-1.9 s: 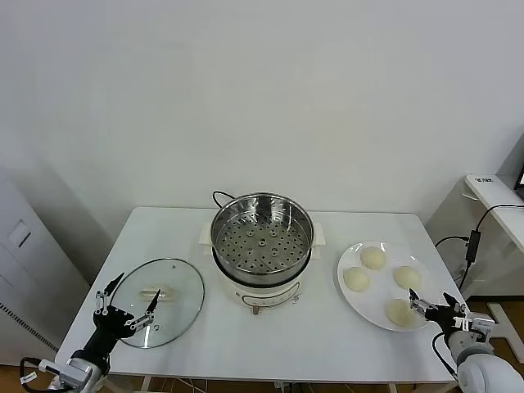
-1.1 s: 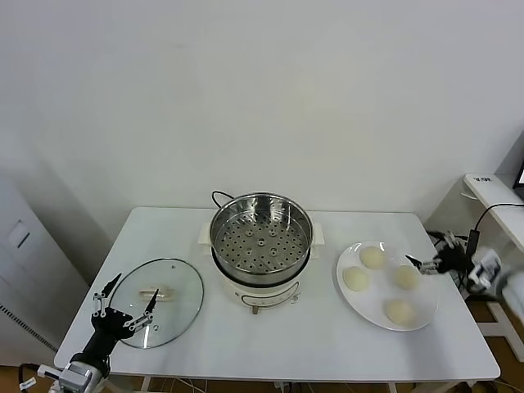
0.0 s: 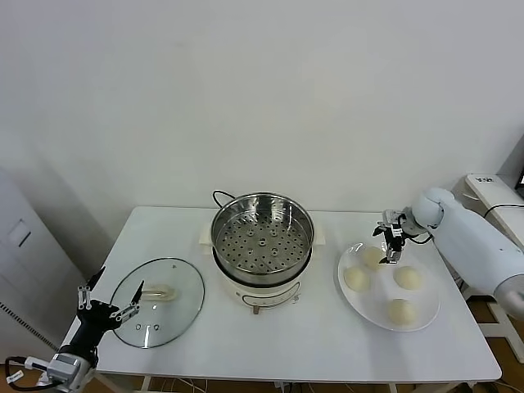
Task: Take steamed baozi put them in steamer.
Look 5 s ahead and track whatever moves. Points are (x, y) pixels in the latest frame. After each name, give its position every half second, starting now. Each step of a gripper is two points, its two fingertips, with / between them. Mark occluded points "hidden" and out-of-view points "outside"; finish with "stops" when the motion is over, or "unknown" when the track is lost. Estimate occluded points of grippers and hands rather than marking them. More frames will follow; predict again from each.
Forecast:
white baozi: (373, 258) (372, 257) (371, 251) (338, 209) (293, 208) (266, 219) (265, 224) stops
robot's left gripper: (106, 272)/(142, 284) (100, 274)/(137, 287) (96, 275)/(134, 287) (94, 271)/(132, 283) (94, 272)/(132, 283) (94, 270)/(132, 283) (95, 271)/(132, 283) (97, 270)/(134, 282) (106, 264)/(143, 276) (115, 265)/(152, 279) (114, 260)/(152, 273)
robot's right gripper: (375, 238)/(380, 263) (374, 247)/(378, 268) (375, 243)/(378, 256) (326, 196)/(332, 209) (272, 207)/(284, 216) (259, 220)/(273, 225) (255, 220)/(277, 227) (261, 184)/(285, 202) (335, 200)/(345, 226) (350, 249)/(358, 275) (353, 262)/(361, 289)

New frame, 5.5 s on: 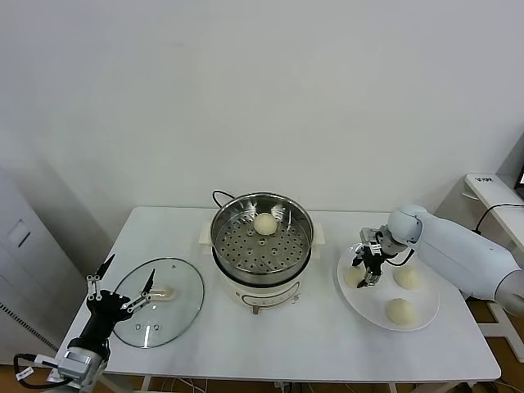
white baozi: (355, 277) (359, 255) (305, 226) (277, 231) (249, 237) (232, 240) stops
white baozi: (400, 311) (400, 311) (400, 311) (400, 311) (400, 311) (400, 311) (400, 311) (400, 311) (400, 311) (400, 311) (389, 278)
robot's right gripper: (356, 269)/(360, 286) (356, 242)/(360, 256) (299, 224)/(302, 239) (248, 236)/(249, 250) (234, 228)/(235, 251) (282, 202)/(286, 230) (364, 234)/(374, 263) (392, 281)/(405, 311) (400, 294)/(414, 323) (398, 301)/(407, 320) (384, 266)/(390, 278)

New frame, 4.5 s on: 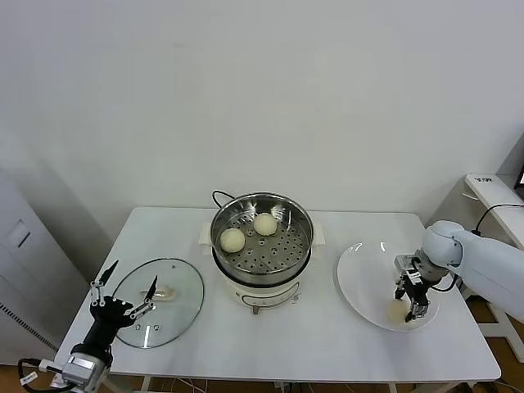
white baozi: (400, 311) (389, 278) (314, 214) (266, 253) (261, 264) stops
white baozi: (407, 277) (407, 277) (407, 277) (407, 277) (407, 277) (407, 277) (407, 277) (407, 277) (407, 276) (406, 274) (373, 231)
robot's left gripper: (118, 266)/(155, 280) (117, 263)/(154, 277) (115, 261)/(153, 274) (113, 262)/(151, 274) (113, 261)/(151, 273) (116, 257)/(153, 270) (117, 255)/(155, 268) (116, 259)/(154, 272) (114, 262)/(151, 275) stops
robot's right gripper: (398, 301)/(407, 320) (384, 266)/(390, 278) (310, 210)/(320, 220) (260, 251)/(274, 255) (250, 267)/(274, 269) (260, 222)/(289, 235) (355, 200)/(370, 226) (398, 244)/(409, 271) (404, 263)/(413, 289) (407, 270)/(412, 287) (376, 231)/(379, 242)

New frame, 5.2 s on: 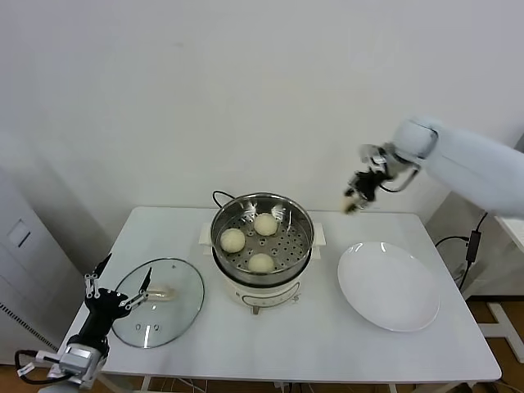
white baozi: (350, 204) (293, 217) (289, 237) (288, 239) stops
robot's left gripper: (111, 259)/(149, 272) (110, 256)/(149, 268) (110, 256)/(148, 268) (110, 257)/(148, 269) (115, 254)/(153, 267) (117, 251)/(155, 264) (105, 255)/(143, 270) (127, 279)/(148, 298) (137, 281)/(148, 302) (142, 274)/(150, 294) (149, 267)/(155, 283)
robot's right gripper: (344, 201)/(346, 212) (294, 215)/(295, 226) (291, 233)/(292, 245) (288, 225)/(288, 250) (285, 167)/(273, 192) (366, 163)/(340, 168) (430, 237)/(400, 232) (457, 284)/(423, 275) (469, 298)/(433, 289) (476, 304)/(438, 295) (482, 309)/(443, 299)

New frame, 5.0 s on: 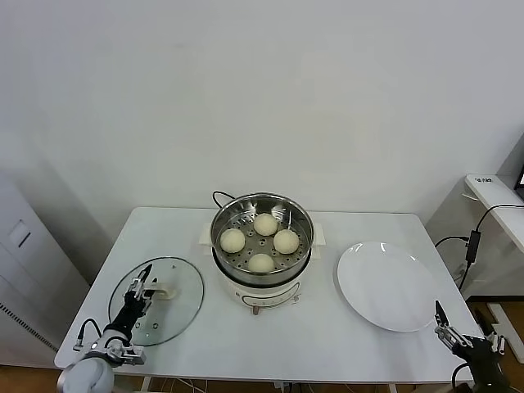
glass lid with cream handle: (156, 301) (150, 292) (143, 256) (176, 233) (235, 229) (257, 228) (260, 233) stops
robot's left gripper: (149, 267)/(155, 283) (149, 272)/(151, 276) (123, 234)/(124, 236) (165, 201)/(166, 203) (231, 201)/(231, 203) (253, 201)/(253, 203) (257, 206)/(257, 208) (254, 206)/(255, 211) (246, 201)/(254, 222) (209, 198)/(236, 220) (163, 213)/(198, 226)
robot's right gripper: (482, 309)/(443, 299) (488, 309)/(448, 299) (472, 293)/(434, 288) (466, 295)/(431, 293) (479, 310)/(441, 307) (479, 318)/(442, 314) (479, 319)/(442, 315) (477, 316)/(440, 313) (468, 307)/(432, 305) (451, 265)/(416, 264) (431, 256)/(398, 254)

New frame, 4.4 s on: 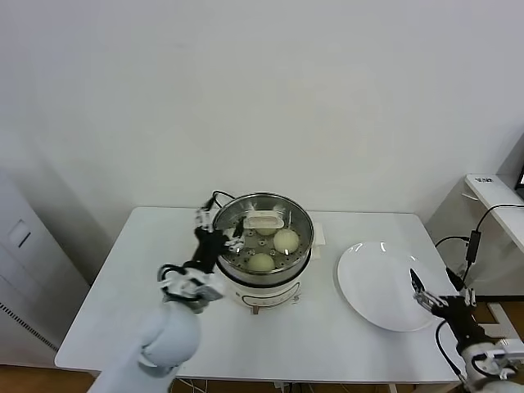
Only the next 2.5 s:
robot's left gripper: (220, 198)/(244, 221) (170, 209)/(205, 223) (146, 228)/(182, 237) (138, 238)/(175, 246) (137, 242)/(174, 251) (141, 240)/(178, 250)
robot's right gripper: (454, 273)/(419, 272) (434, 255)/(400, 254) (425, 257)/(391, 256) (418, 260)/(383, 259) (413, 259)/(378, 260) (414, 262)/(380, 263)

